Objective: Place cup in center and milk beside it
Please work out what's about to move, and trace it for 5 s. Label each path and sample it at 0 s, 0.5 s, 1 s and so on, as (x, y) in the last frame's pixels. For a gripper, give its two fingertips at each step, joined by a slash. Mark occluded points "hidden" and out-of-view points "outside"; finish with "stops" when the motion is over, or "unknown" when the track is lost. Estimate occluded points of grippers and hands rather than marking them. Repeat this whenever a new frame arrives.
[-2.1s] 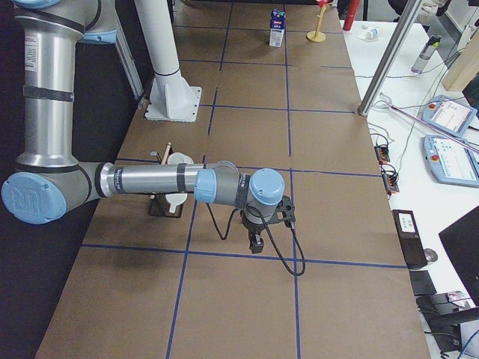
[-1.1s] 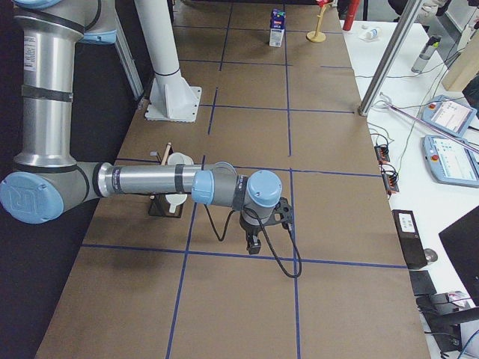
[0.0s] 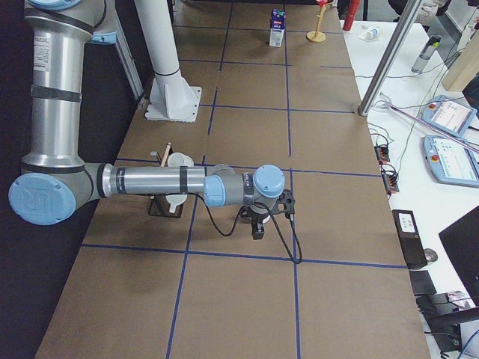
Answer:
white mug with dark handle: (258, 210) (258, 210) (258, 210) (259, 200) (261, 153) (265, 119) (270, 104) (275, 102) stops
robot's left gripper: outside outside outside outside outside outside outside outside outside (275, 1)/(274, 7) (278, 12)/(277, 18)
robot's right gripper: (252, 209)/(254, 234) (260, 208)/(262, 230) (257, 215)/(259, 231) (266, 206)/(267, 208) (264, 158)/(265, 160) (263, 120)/(263, 121) (272, 107)/(272, 108) (274, 105)/(273, 107) (274, 96)/(269, 108) (267, 115)/(264, 132) (265, 127)/(262, 144)

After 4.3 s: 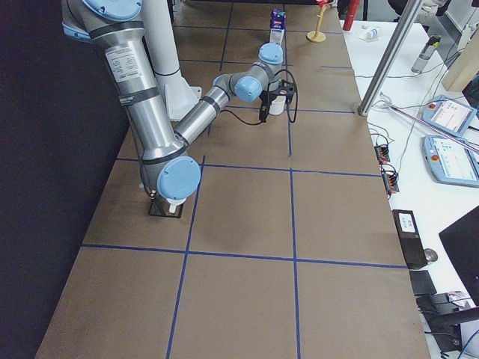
blue and white milk carton: (277, 28) (277, 28) (277, 28) (276, 31) (271, 43) (266, 54) (266, 65) (271, 72) (276, 80) stops
robot's left gripper: outside/(269, 3) (278, 9)/(277, 15) (276, 16)/(275, 23) (276, 19)/(275, 25) (280, 18)/(280, 21) (267, 32)/(267, 35) (266, 57)/(266, 62) (274, 68)/(274, 72) (276, 71)/(276, 76) (277, 65)/(277, 74) (279, 44)/(280, 52)
robot's right gripper: (269, 105)/(264, 121) (265, 126)/(263, 143) (265, 127)/(262, 145) (265, 128)/(262, 145) (265, 128)/(262, 145) (261, 143)/(260, 162) (256, 162)/(257, 182) (255, 165)/(256, 185) stops

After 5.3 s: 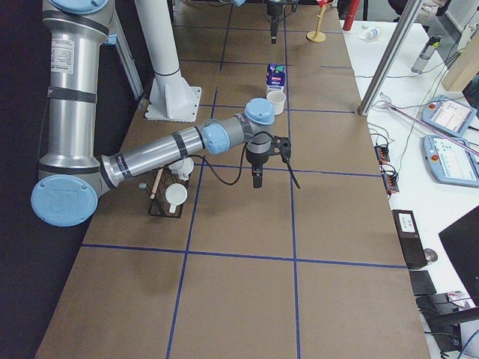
robot's left gripper: (275, 35)/(274, 43) (273, 15)/(268, 23) outside/(269, 3) outside outside outside outside stops
robot's right gripper: (256, 167)/(257, 187) (258, 178)/(261, 200) (249, 200)/(253, 225) (241, 211)/(246, 237) (239, 212)/(243, 239) (236, 214)/(240, 240) (235, 215)/(239, 242) (235, 216)/(239, 243) (236, 215)/(240, 241) (242, 211)/(247, 238) (242, 212)/(247, 239)

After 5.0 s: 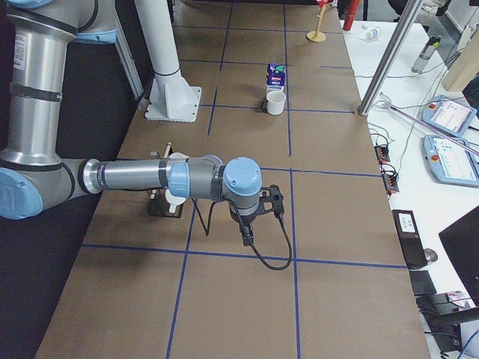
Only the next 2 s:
robot's right gripper: (242, 212)/(247, 239) (238, 215)/(242, 242) (235, 216)/(238, 242) stops

